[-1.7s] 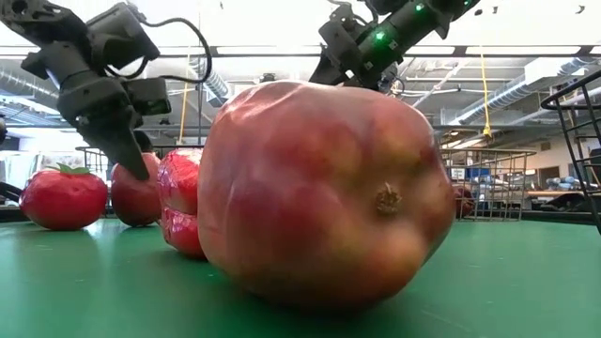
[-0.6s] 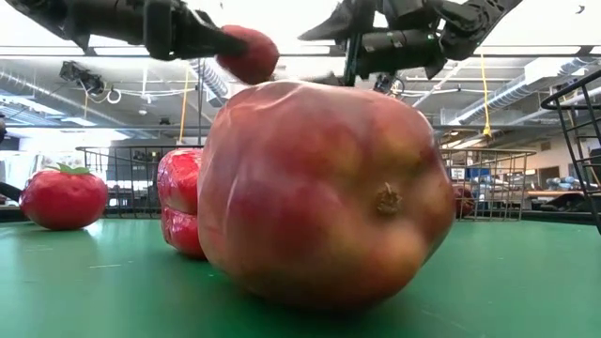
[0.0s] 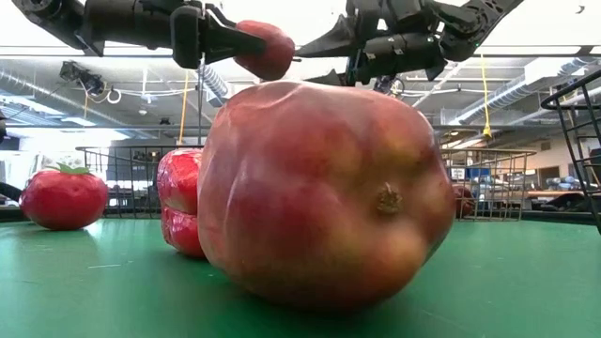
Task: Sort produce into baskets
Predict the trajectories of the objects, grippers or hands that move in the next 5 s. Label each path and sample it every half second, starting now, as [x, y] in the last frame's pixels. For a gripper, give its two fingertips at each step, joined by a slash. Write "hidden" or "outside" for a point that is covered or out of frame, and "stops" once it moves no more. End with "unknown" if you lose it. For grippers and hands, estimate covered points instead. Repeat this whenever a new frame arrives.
robot's left gripper: [263, 37]/[264, 43] [264, 39]/[264, 45] [264, 39]/[264, 45] [263, 36]/[265, 39] [250, 87]/[257, 85] [242, 93]/[255, 95] [239, 106]/[250, 108] [202, 136]/[208, 137] [211, 124]/[217, 116] [245, 135]/[241, 136] [98, 85]/[59, 43]
robot's right gripper: [298, 52]/[297, 83] [298, 57]/[297, 71] [297, 59]/[296, 66] [296, 58]/[296, 59] [323, 96]/[324, 96] [400, 99]/[401, 99] [416, 117]/[425, 116] [390, 104]/[398, 106] [359, 107]/[367, 110] [314, 117]/[320, 121] [316, 93]/[322, 98]

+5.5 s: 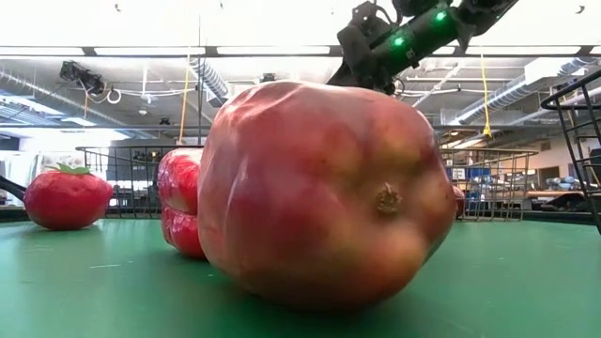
dark red fruit: hidden hidden hidden hidden hidden [210, 60] [265, 48] [274, 53] [280, 50] [281, 53] hidden
robot's left gripper: outside outside outside outside [68, 42]/outside [242, 52]/[231, 56] [272, 43]/[277, 39] [281, 39]/[287, 31] [286, 33]/[293, 22] [273, 62]/[287, 49] [259, 81]/[270, 75]
robot's right gripper: [322, 93]/[329, 97] [322, 94]/[330, 97] [321, 84]/[328, 87] [312, 74]/[318, 81] [311, 76]/[312, 84] [302, 38]/[303, 58] [297, 26]/[298, 39] [295, 18]/[296, 26] [295, 17]/[295, 20] [300, 43]/[300, 43] [318, 84]/[320, 86]

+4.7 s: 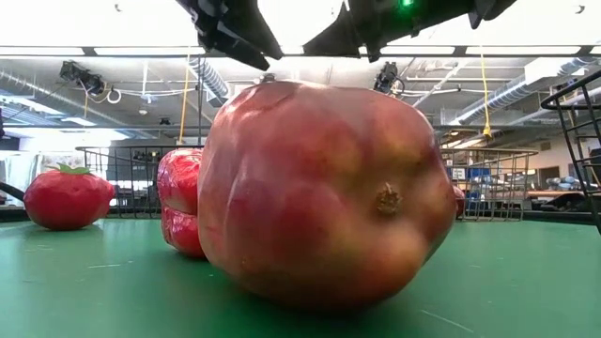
dark red fruit: hidden hidden hidden hidden hidden hidden hidden [400, 96] [414, 98] [464, 200] [456, 202]
robot's left gripper: [267, 69]/[280, 58] [251, 100]/[263, 98] [255, 113]/[270, 111] [256, 112]/[271, 110] [254, 114]/[267, 114] [255, 120]/[270, 119] [254, 121]/[268, 121] [255, 120]/[270, 118] [255, 121]/[270, 119] [249, 127]/[261, 130] [253, 125]/[266, 128]
robot's right gripper: [305, 50]/[305, 50] [334, 120]/[341, 124] [401, 177]/[411, 180] [431, 156]/[435, 176] [403, 133]/[396, 143] [412, 159]/[392, 159] [444, 226]/[418, 218] [392, 141]/[382, 140] [396, 105]/[409, 102] [386, 107]/[405, 114] [357, 147]/[370, 159]

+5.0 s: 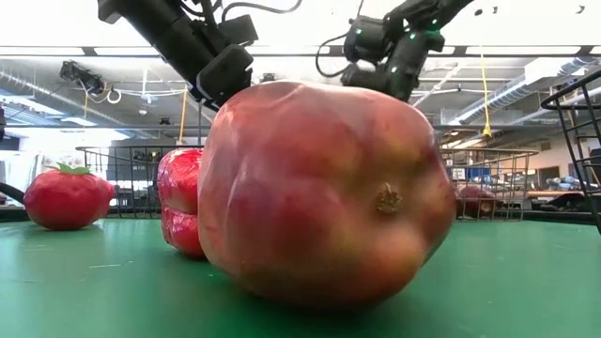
red-yellow apple: [324, 194] [324, 194] [324, 194] [324, 194] [324, 194] [317, 198] [354, 120] [409, 0] hidden hidden hidden
red tomato with green leaves: hidden hidden hidden hidden hidden hidden hidden [346, 197] [363, 198] [380, 196] [393, 196]
brass wire basket: [451, 185] [466, 185] stops
robot's left gripper: [253, 125]/[266, 128] [252, 126]/[265, 129] [243, 128]/[250, 131] [267, 3]/outside outside [386, 133]/[264, 169] [376, 161]/[337, 176] outside outside outside outside
robot's right gripper: [357, 147]/[370, 159] [371, 155]/[386, 154] [354, 104]/[363, 118] [366, 66]/[371, 86] [425, 1]/[418, 46] outside/[456, 26] outside/[465, 12] outside/[440, 21] outside outside outside

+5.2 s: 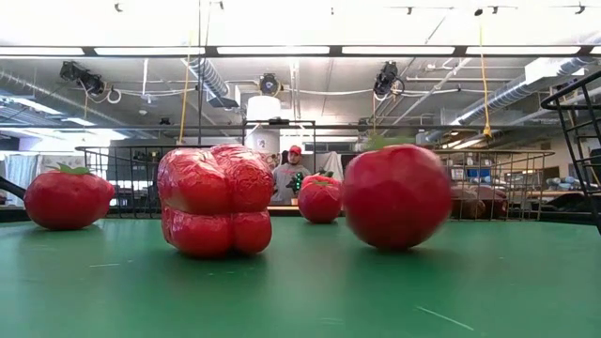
red-yellow apple: hidden hidden hidden [438, 115] [454, 161] [468, 198] [474, 200] [482, 202] stops
robot's left gripper: outside outside [360, 26]/[399, 29] [329, 139]/[344, 165] [349, 163]/[355, 183] [336, 114]/[341, 114] [310, 116]/[319, 108] [287, 144]/[292, 138] [284, 143]/[296, 136] [311, 124]/[320, 118] [323, 160]/[334, 158]
robot's right gripper: outside outside [443, 49]/[456, 72] [417, 122]/[436, 116] [436, 142]/[457, 133] [431, 114]/[456, 113] [400, 70]/[417, 88] [368, 38]/[366, 79] [341, 48]/[340, 86] [340, 72]/[354, 88] [364, 82]/[381, 91]

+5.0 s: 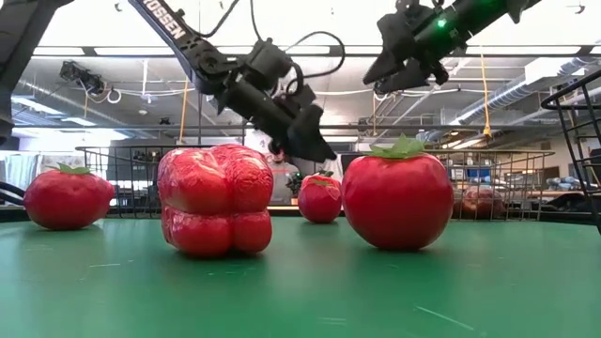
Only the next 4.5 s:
red bell pepper: [320, 195] [320, 195] [320, 195] [301, 171] [244, 133] [189, 127] hidden [175, 195] stops
robot's left gripper: [323, 160]/[334, 158] [327, 171]/[333, 170] [326, 177]/[327, 177] [319, 144]/[320, 144] [247, 98]/[247, 98] [194, 124]/[196, 124] [186, 169]/[188, 169] [185, 174]/[193, 174] [203, 126]/[211, 123] [138, 133]/[136, 125]
robot's right gripper: [364, 82]/[381, 91] [366, 93]/[384, 99] [367, 93]/[384, 99] [367, 95]/[383, 100] [368, 96]/[384, 100] [364, 91]/[380, 96] [364, 91]/[380, 96] [363, 91]/[378, 97] [365, 93]/[380, 100] [336, 80]/[349, 98]

